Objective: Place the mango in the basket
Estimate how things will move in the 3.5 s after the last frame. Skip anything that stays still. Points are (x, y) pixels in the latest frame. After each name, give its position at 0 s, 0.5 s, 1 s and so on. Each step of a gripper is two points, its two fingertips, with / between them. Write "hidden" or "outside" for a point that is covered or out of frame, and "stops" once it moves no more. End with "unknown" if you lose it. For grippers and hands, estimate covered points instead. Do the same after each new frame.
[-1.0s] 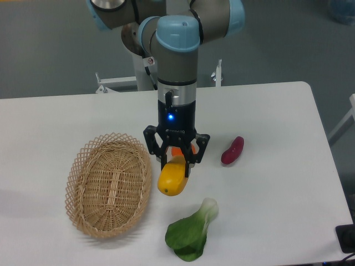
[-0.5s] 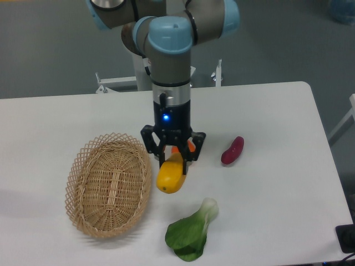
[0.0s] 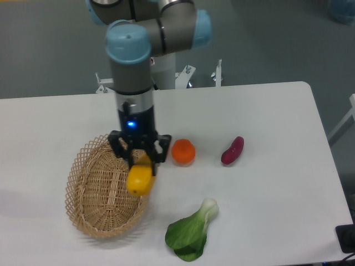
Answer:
yellow mango: (141, 175) (110, 182) (100, 185) (98, 184) (103, 185) stops
gripper: (155, 173)/(135, 171) (121, 180)/(101, 179) (108, 181)/(91, 178) (107, 180)/(91, 177) (107, 180)/(89, 176) (111, 180)/(84, 174) (134, 180)/(105, 176) (153, 174)/(123, 166)

